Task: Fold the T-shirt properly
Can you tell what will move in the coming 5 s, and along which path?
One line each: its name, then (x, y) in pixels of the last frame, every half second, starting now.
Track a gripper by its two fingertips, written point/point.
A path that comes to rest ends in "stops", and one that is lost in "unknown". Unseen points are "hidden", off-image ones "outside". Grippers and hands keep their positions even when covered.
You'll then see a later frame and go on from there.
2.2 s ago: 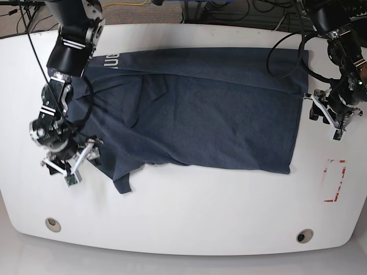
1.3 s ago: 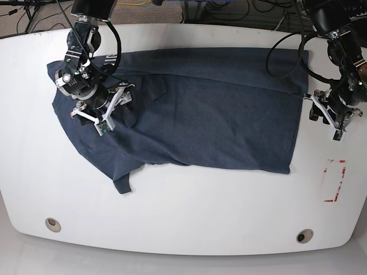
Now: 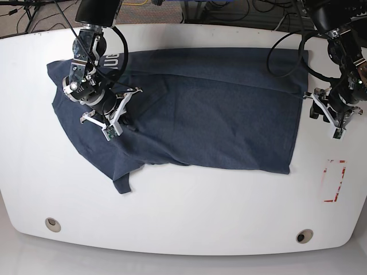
robot's left gripper: (323, 122)/(312, 119) (323, 122)/(312, 119) (323, 120)/(312, 117) (321, 119)/(310, 116) (319, 131)/(308, 128) (317, 158)/(307, 156) (321, 156)/(310, 153) (321, 151)/(310, 149) (324, 161)/(306, 164) (308, 167)/(289, 171) (299, 166)/(280, 172)
robot's right gripper: (128, 124)/(127, 124) (125, 136)/(124, 137) (122, 146)/(120, 146) (124, 142)/(103, 150) (102, 148)/(82, 153) (89, 174)/(72, 175) (96, 158)/(81, 157) (106, 157)/(98, 157) (103, 158)/(102, 158) stops

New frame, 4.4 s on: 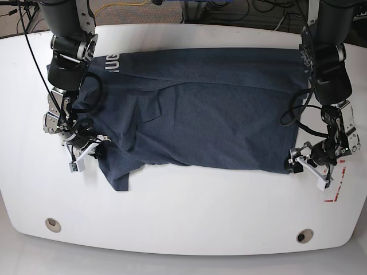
navy blue T-shirt: (186, 108) (185, 108) (185, 108) (183, 111) (183, 117) (182, 125) (186, 115) (177, 106) (176, 103) (175, 100) (175, 99)
robot's left gripper: (310, 166)/(290, 169) (303, 165)/(285, 171) (274, 167)/(269, 168) (274, 169)/(273, 169) (280, 184)/(278, 184) (290, 186)/(289, 186) (289, 164)/(288, 164) (286, 134)/(285, 133) (289, 113)/(288, 112) (293, 112)/(290, 111) (303, 114)/(284, 107)
robot's right gripper: (103, 158)/(103, 158) (103, 158)/(102, 158) (100, 161)/(100, 161) (95, 167)/(95, 167) (89, 179)/(88, 180) (83, 176)/(82, 176) (86, 153)/(85, 153) (87, 137)/(87, 137) (76, 130)/(75, 131) (80, 124)/(79, 125) (91, 123)/(68, 131)

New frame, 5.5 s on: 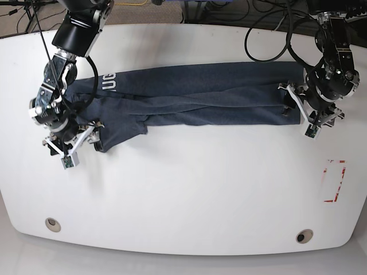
robot's left gripper: (305, 126)/(285, 117) (312, 127)/(292, 119) (313, 127)/(292, 119) (313, 126)/(292, 119) (312, 121)/(292, 115) (311, 117)/(292, 110) (311, 117)/(291, 110) (306, 116)/(287, 110) (295, 114)/(275, 108) (303, 107)/(284, 103) (309, 106)/(291, 102)
robot's right gripper: (97, 152)/(75, 157) (107, 155)/(87, 156) (108, 148)/(104, 148) (101, 154)/(100, 154) (99, 133)/(98, 133) (111, 102)/(110, 102) (120, 88)/(112, 91) (125, 86)/(103, 98) (114, 91)/(108, 93) (113, 103)/(108, 105) (108, 110)/(103, 111)

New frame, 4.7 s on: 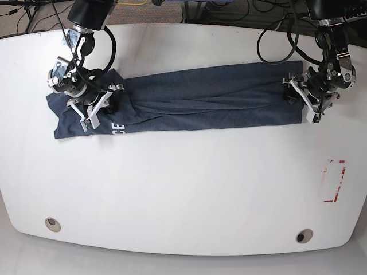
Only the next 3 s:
robot's left gripper: (305, 105)/(287, 101) (310, 108)/(293, 104) (307, 121)/(290, 116) (309, 124)/(292, 119) (309, 122)/(291, 117) (316, 129)/(298, 123) (330, 139)/(310, 132)
robot's right gripper: (112, 109)/(107, 110) (103, 109)/(98, 110) (106, 98)/(101, 99) (109, 90)/(104, 91) (105, 92)/(100, 93) (99, 102)/(94, 104) (92, 115)/(86, 116)

